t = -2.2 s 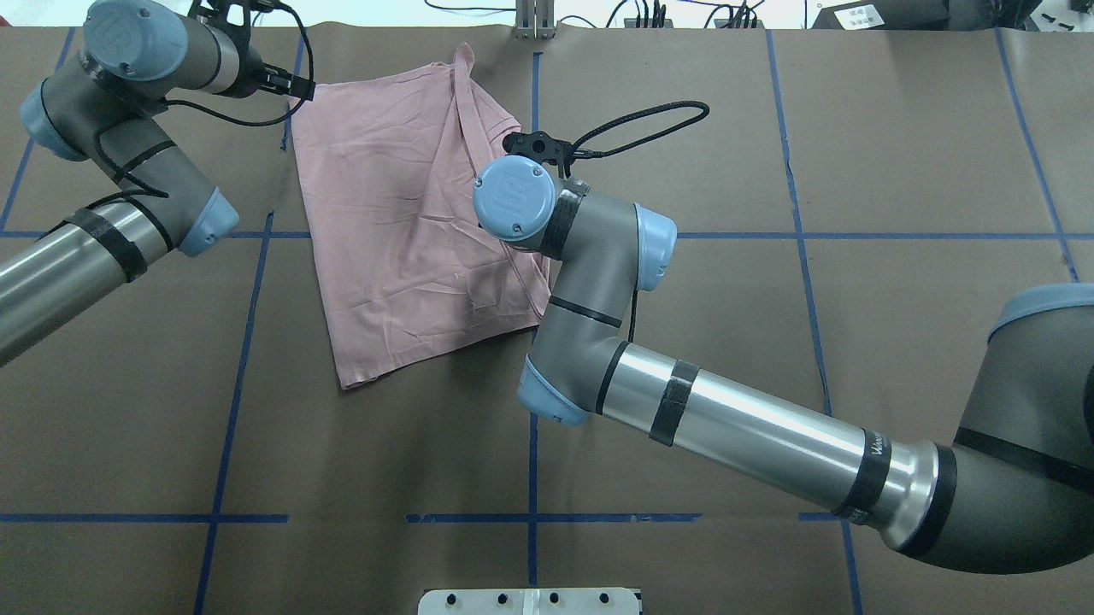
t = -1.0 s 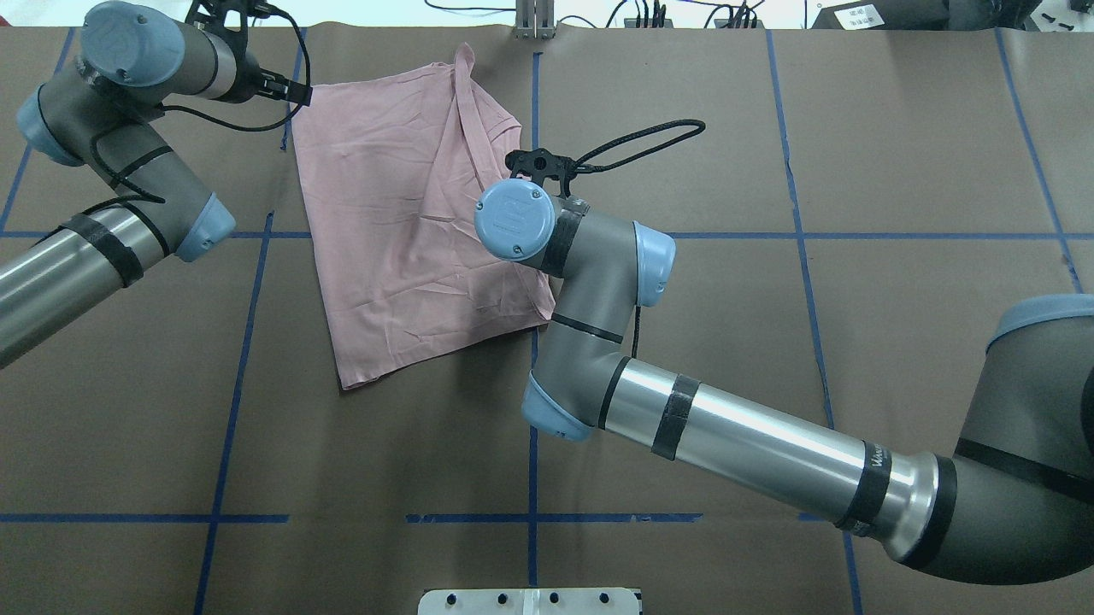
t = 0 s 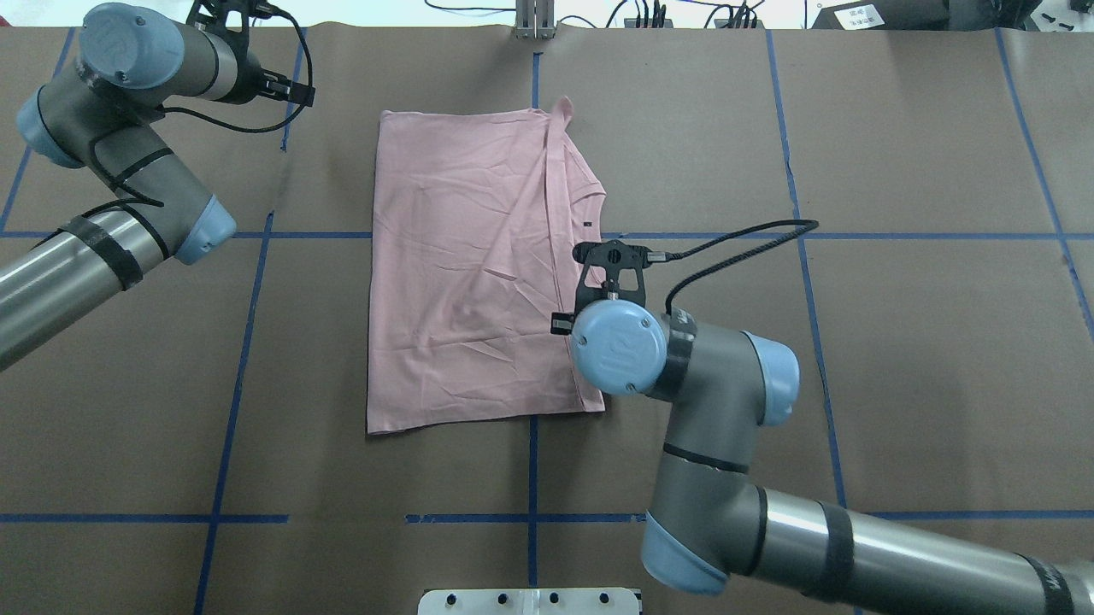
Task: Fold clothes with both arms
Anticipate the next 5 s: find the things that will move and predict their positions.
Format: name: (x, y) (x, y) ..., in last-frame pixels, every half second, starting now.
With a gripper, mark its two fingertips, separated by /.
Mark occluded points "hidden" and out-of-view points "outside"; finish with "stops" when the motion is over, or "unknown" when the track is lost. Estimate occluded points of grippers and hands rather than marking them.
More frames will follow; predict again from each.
pink shirt: (484, 268) (525, 311) stops
robot's left gripper: (254, 79)/(309, 97) (259, 77)/(314, 95) (300, 130)/(354, 141) (327, 280)/(381, 284) (344, 401)/(402, 398) (373, 429)/(421, 425) (388, 450)/(429, 447) (388, 459)/(429, 456) (390, 466)/(428, 463) (396, 475)/(429, 474) (397, 474)/(425, 473)
robot's right gripper: (598, 324)/(599, 324) (634, 385)/(646, 385) (620, 394)/(681, 394) (622, 395)/(690, 395) stops

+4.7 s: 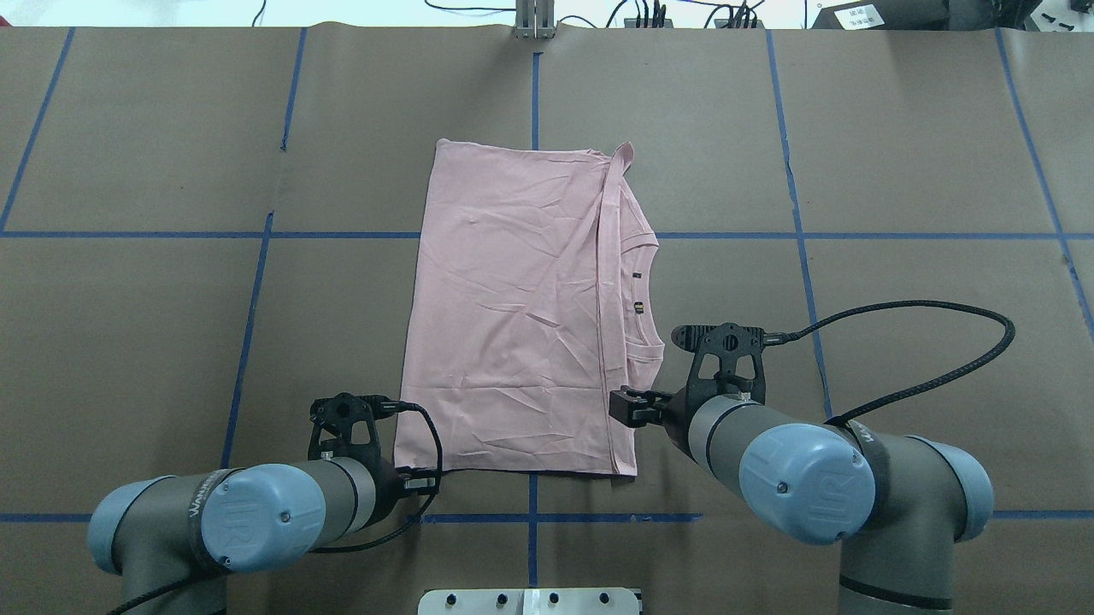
robot's right gripper: (624, 394)/(692, 394) (624, 394)/(691, 394) (624, 393)/(691, 394) (624, 393)/(691, 393) (623, 393)/(690, 393) (601, 393)/(669, 402) (594, 406)/(649, 427) (584, 442)/(631, 461) stops

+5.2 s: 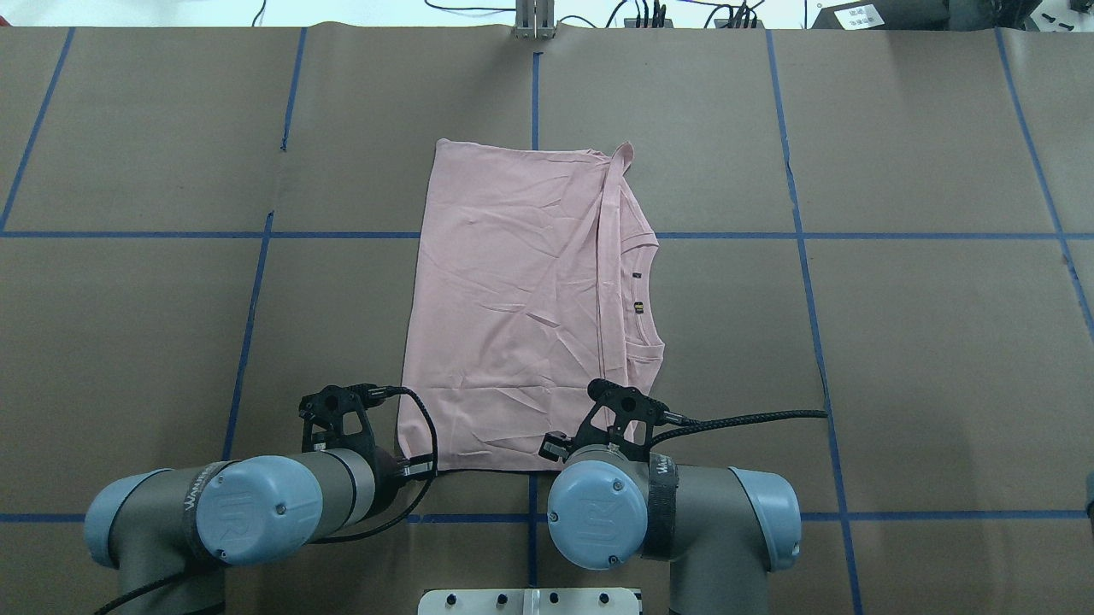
pink shirt: (525, 311) (525, 311) (526, 310) (528, 309) (528, 309) (528, 309) (528, 311) (523, 349) (522, 367) (528, 346) (531, 324)
robot's left gripper: (414, 466)/(415, 466) (414, 466)/(415, 466) (414, 466)/(415, 465) (415, 466)/(416, 466) (418, 466)/(420, 466) (419, 465)/(420, 464) (415, 461)/(416, 461) (385, 490)/(387, 490) (381, 471)/(382, 471) (388, 346)/(390, 346) (375, 197)/(403, 198)
robot's right gripper: (578, 447)/(621, 464) (580, 447)/(619, 463) (584, 448)/(615, 462) (589, 445)/(610, 456) (597, 441)/(599, 442) (597, 440)/(599, 441) (595, 439)/(596, 439) (622, 451)/(624, 452) (632, 455)/(633, 456) (614, 357)/(616, 358) (603, 226)/(607, 227)

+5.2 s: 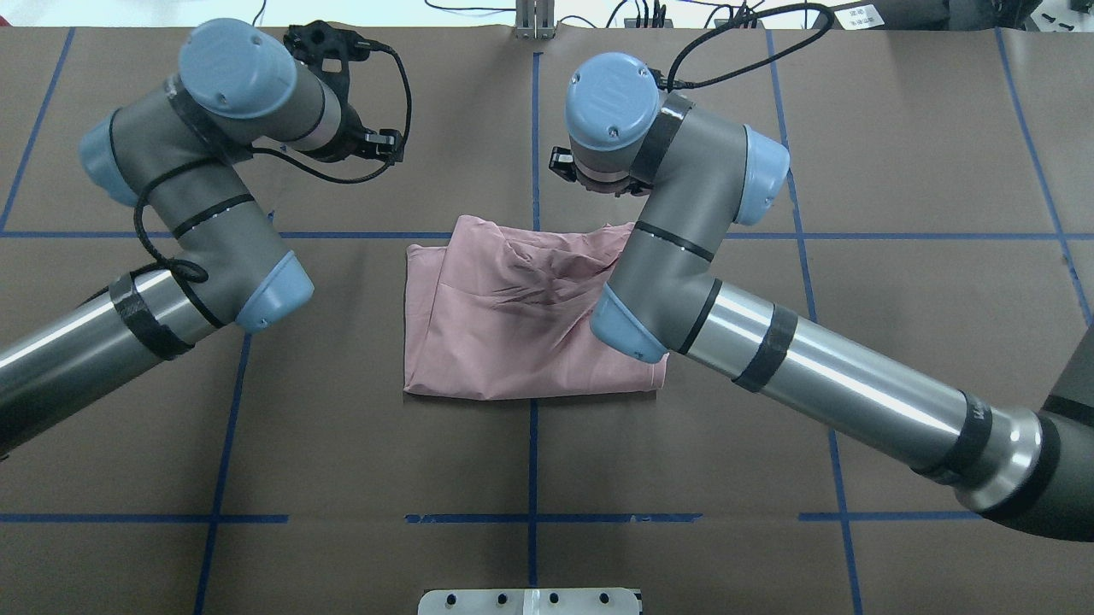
robot's left gripper: (350, 154)/(390, 159) (322, 136)/(383, 147) (240, 116)/(308, 138) outside outside outside outside outside outside stops
robot's right gripper: (592, 188)/(615, 193) (578, 148)/(639, 158) (693, 123)/(764, 125) (1021, 124)/outside outside outside outside outside stops

